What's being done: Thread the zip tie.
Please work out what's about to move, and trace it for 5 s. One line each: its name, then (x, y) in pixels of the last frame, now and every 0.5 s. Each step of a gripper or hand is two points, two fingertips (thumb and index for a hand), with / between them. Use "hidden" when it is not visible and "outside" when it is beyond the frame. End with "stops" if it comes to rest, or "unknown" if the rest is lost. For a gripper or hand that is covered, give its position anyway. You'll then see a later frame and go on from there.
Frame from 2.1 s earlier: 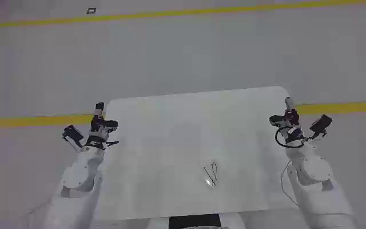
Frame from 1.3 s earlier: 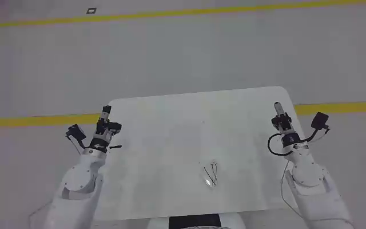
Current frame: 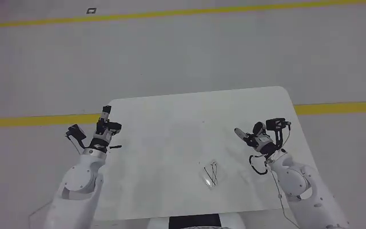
robot's right gripper: (234, 130)/(257, 125) (217, 148)/(240, 134) (216, 149)/(239, 135) (205, 164)/(226, 141) (205, 169)/(225, 144) (204, 178)/(223, 151) (201, 180)/(221, 155) (201, 186)/(222, 162) (197, 188)/(219, 164) (194, 185)/(218, 164) (194, 185)/(219, 164)

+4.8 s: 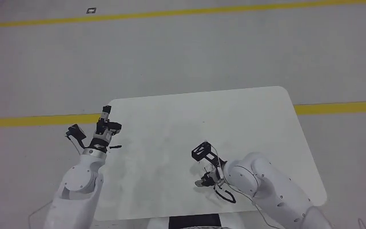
robot's right gripper: (195, 185)/(219, 164) (192, 187)/(217, 165) (192, 187)/(216, 165) (192, 187)/(216, 165) (190, 187)/(214, 166) (190, 186)/(214, 166) (193, 182)/(217, 163) (199, 178)/(211, 168) (202, 175)/(210, 169) stops

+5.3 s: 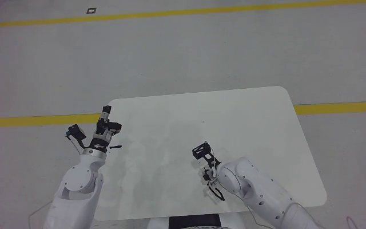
black zip tie: (210, 176) (209, 176) (208, 176) (208, 176) (207, 176) (207, 176) (208, 175) (203, 175) (194, 173) (186, 170) (177, 167)
robot's right gripper: (203, 174)/(211, 168) (202, 175)/(210, 169) (201, 175)/(209, 170) (201, 175)/(209, 170) (202, 176)/(208, 172) (202, 175)/(207, 172) (205, 172)/(205, 172) (200, 169)/(200, 169) (194, 171)/(194, 171) (181, 165)/(182, 165) (175, 162)/(175, 162)

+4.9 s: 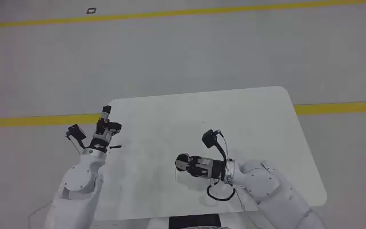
black zip tie: (176, 168) (178, 163) (186, 155) (187, 147) (186, 145) (183, 137) stops
robot's left gripper: (116, 124)/(107, 107) (119, 126)/(110, 108) (137, 138)/(129, 116) (159, 152)/(148, 127) (164, 157)/(153, 130) (174, 163)/(159, 133) (176, 162)/(157, 130) (180, 162)/(161, 130) (182, 161)/(163, 129) (182, 154)/(171, 135) (181, 152)/(172, 137)
robot's right gripper: (175, 162)/(175, 162) (177, 158)/(177, 158) (187, 148)/(187, 148) (187, 142)/(187, 141) (186, 140)/(186, 140) (184, 132)/(184, 131) stops

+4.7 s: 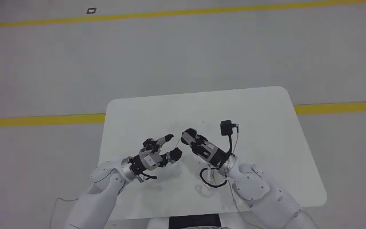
black zip tie: (181, 139) (181, 139) (180, 140) (179, 140) (178, 141) (175, 141) (171, 141) (170, 145) (168, 151) (166, 152) (164, 157)
robot's left gripper: (181, 154)/(170, 135) (180, 150)/(172, 137) (178, 146)/(172, 137) (179, 147)/(174, 139) (177, 144)/(175, 140) (176, 143)/(176, 142) (170, 143)/(170, 142) (167, 141)/(167, 141) (165, 153)/(165, 153) (163, 153)/(163, 153) (161, 158)/(161, 157)
robot's right gripper: (182, 133)/(182, 133) (182, 133)/(182, 133) (181, 134)/(181, 134) (180, 134)/(180, 134) (179, 135)/(179, 135) (179, 135)/(179, 135) (184, 138)/(191, 133) (190, 140)/(194, 138) (194, 141)/(186, 155) (190, 144)/(181, 162) (189, 144)/(180, 163)

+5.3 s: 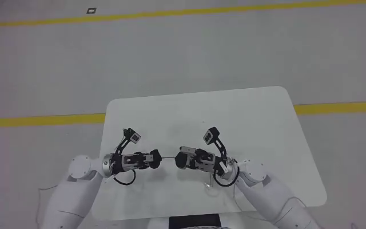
robot's left gripper: (161, 158)/(161, 157) (161, 158)/(161, 157) (161, 158)/(161, 157) (161, 158)/(161, 157) (161, 158)/(161, 157) (161, 158)/(161, 157) (163, 160)/(158, 155) (161, 162)/(150, 154) (166, 168)/(160, 164) (169, 166)/(159, 157) (171, 166)/(161, 158)
robot's right gripper: (182, 147)/(176, 160) (177, 155)/(177, 156) (178, 156)/(178, 156) (180, 153)/(177, 160) (178, 154)/(174, 161) (175, 158)/(175, 158) (175, 156)/(175, 157) (175, 156)/(175, 157) (174, 159)/(174, 159) stops

